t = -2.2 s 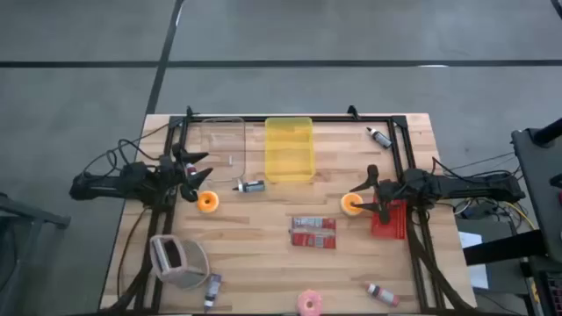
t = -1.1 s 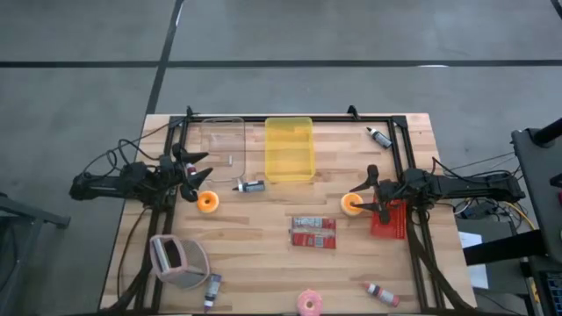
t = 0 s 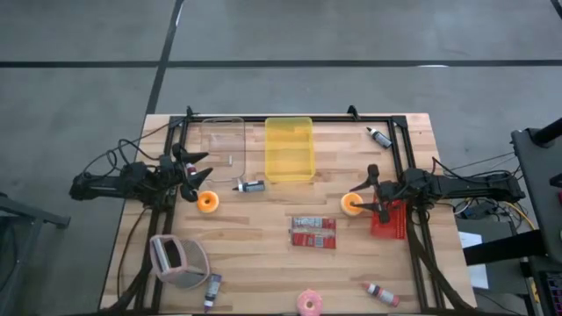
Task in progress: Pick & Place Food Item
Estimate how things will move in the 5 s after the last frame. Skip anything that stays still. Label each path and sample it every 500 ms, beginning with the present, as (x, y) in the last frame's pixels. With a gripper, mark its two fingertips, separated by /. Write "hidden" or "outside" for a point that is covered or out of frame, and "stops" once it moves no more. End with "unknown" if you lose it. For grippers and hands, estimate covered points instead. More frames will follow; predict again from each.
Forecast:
robot's right gripper: (352, 205)/(349, 192) (352, 201)/(350, 187) (352, 201)/(350, 188) (350, 194)/(349, 181) (349, 188)/(348, 175) (338, 193)/(339, 181) (329, 196)/(334, 187) (333, 203)/(343, 196) (340, 210)/(350, 204) stops

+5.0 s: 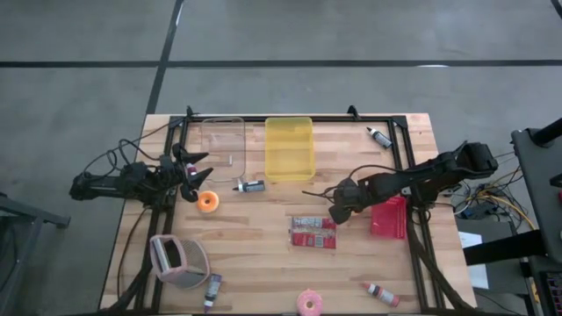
orange toy donut: (352, 204) (352, 204) hidden (317, 147) (310, 142) (304, 137) (301, 138) (296, 145) (293, 151) (286, 160) (281, 166)
robot's right gripper: (340, 212)/(349, 207) (342, 210)/(347, 207) (341, 207)/(343, 206) (322, 168)/(325, 166) (303, 147)/(306, 144) (299, 146)/(302, 143) (299, 146)/(302, 143) (291, 155)/(294, 151) (289, 160)/(292, 157) (286, 165)/(293, 157) (286, 165)/(293, 157)

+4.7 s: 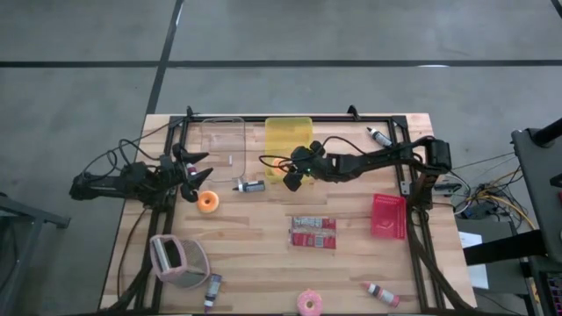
robot's right gripper: (286, 165)/(293, 157) (285, 164)/(292, 156) (275, 170)/(279, 161) (279, 179)/(282, 169) (312, 176)/(316, 166) (337, 165)/(342, 156) (338, 171)/(342, 161) stops

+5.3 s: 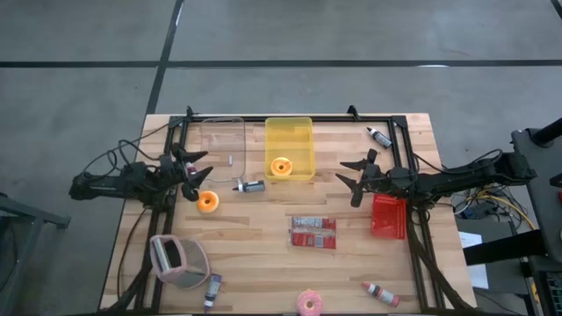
orange toy donut: (207, 201) (207, 201) (207, 201) (207, 201) (207, 201) (207, 201) hidden hidden hidden (257, 148) (263, 147)
robot's left gripper: (208, 152)/(213, 167) (215, 151)/(221, 163) (205, 179)/(216, 187) (203, 199)/(215, 207) (206, 205)/(216, 213) (207, 204)/(215, 211) (209, 206)/(211, 208) (206, 206)/(208, 208) (232, 174)/(233, 176) (255, 157)/(256, 160) (262, 156)/(263, 158)

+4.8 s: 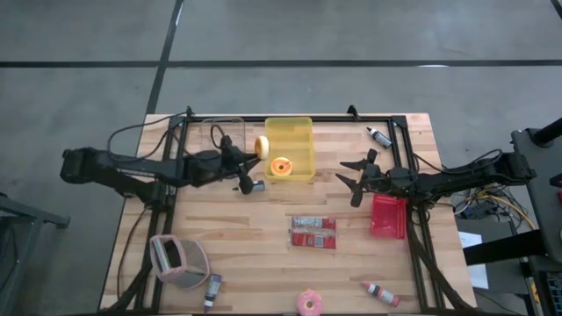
orange toy donut: (262, 147) (269, 146) (282, 147) (294, 156) (300, 163) (294, 163) stops
robot's left gripper: (261, 155)/(262, 158) (268, 153)/(270, 156) (282, 152)/(283, 154) (282, 153)/(285, 159) (281, 150)/(288, 163) (286, 149)/(290, 164) (256, 152)/(260, 168) (228, 156)/(232, 173) stops

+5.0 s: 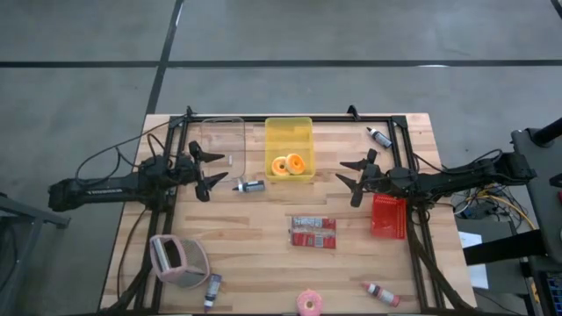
robot's right gripper: (335, 174)/(339, 164) (335, 173)/(339, 165) (336, 173)/(339, 166) (335, 189)/(336, 180) (322, 226)/(321, 213) (324, 243)/(330, 233) (322, 273)/(328, 262) (312, 285)/(318, 274) (315, 297)/(320, 286) (313, 301)/(318, 290) (314, 303)/(318, 292)

